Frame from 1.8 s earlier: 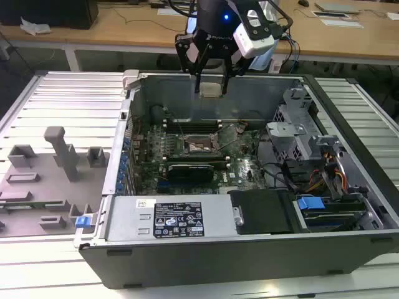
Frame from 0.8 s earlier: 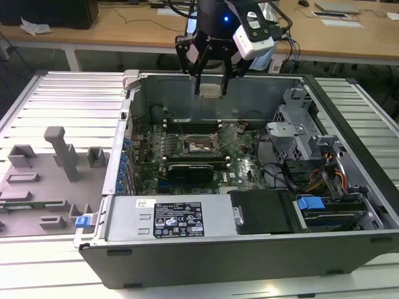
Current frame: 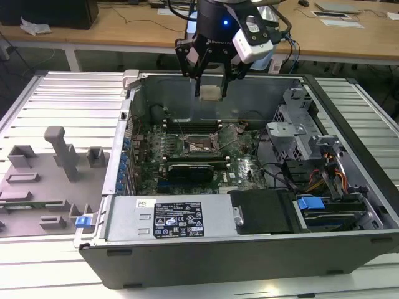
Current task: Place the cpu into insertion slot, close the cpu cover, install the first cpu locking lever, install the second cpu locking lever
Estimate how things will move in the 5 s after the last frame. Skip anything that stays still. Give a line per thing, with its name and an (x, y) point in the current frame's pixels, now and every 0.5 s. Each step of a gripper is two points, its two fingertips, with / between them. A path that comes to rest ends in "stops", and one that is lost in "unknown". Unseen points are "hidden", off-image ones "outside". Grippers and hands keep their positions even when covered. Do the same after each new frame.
silver CPU chip: (210, 93) (210, 98) (210, 101) (209, 106) (208, 108) (208, 110) (209, 112) (209, 113) stops
gripper: (222, 97)/(199, 96) (221, 100)/(199, 99) (220, 104)/(199, 104) (220, 108)/(199, 107) (220, 110)/(199, 110) (220, 113)/(199, 112) (220, 114)/(199, 112) (221, 116)/(200, 113) (221, 118)/(201, 113) stops

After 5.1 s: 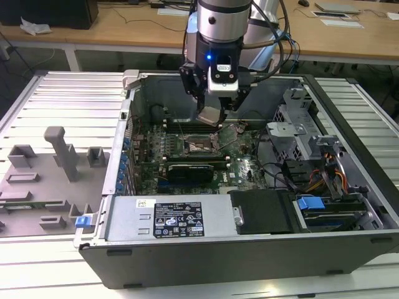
silver CPU chip: (210, 116) (210, 116) (210, 118) (211, 119) (211, 120) (211, 121) (211, 122) (211, 123) (211, 125) (211, 126) (209, 129)
gripper: (222, 121)/(203, 114) (222, 122)/(204, 114) (222, 123)/(205, 114) (222, 125)/(206, 115) (222, 127)/(207, 115) (221, 128)/(209, 116) (221, 129)/(210, 117) (220, 131)/(211, 118) (219, 133)/(213, 119) (218, 136)/(214, 122) (216, 140)/(213, 126)

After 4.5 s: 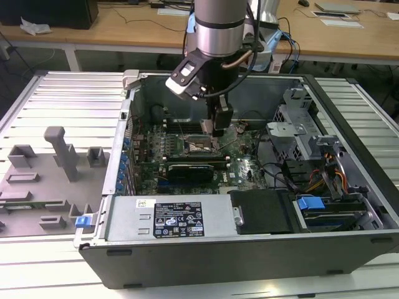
silver CPU chip: (211, 126) (209, 129) (207, 131) (205, 132) (204, 134) (203, 135) (202, 137) (201, 138) (201, 139) stops
gripper: (218, 136)/(214, 122) (216, 140)/(213, 126) (211, 141)/(209, 128) (209, 142)/(207, 129) (208, 143)/(205, 130) (207, 145)/(205, 132) (206, 145)/(204, 132) (205, 148)/(203, 135) (204, 148)/(203, 136) stops

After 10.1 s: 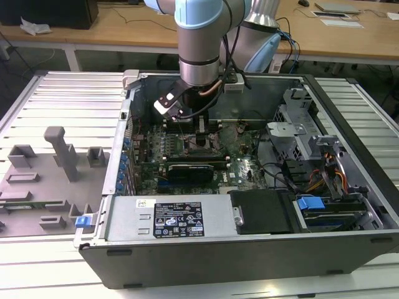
gripper: (202, 144)/(202, 144) (202, 145)/(202, 144) (202, 145)/(202, 145) (202, 145)/(202, 145) (202, 142)/(202, 142) (203, 137)/(203, 136) (204, 130)/(204, 130) stops

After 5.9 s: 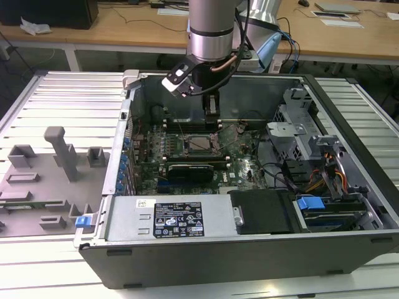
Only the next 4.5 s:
gripper: (211, 129)/(211, 129) (212, 129)/(212, 129) (214, 129)/(214, 129) (216, 129)/(216, 129) (219, 129)/(219, 129) (221, 129)/(221, 129) (221, 129)/(221, 128) (223, 129)/(223, 128) (227, 128)/(227, 128) (230, 128)/(230, 128)

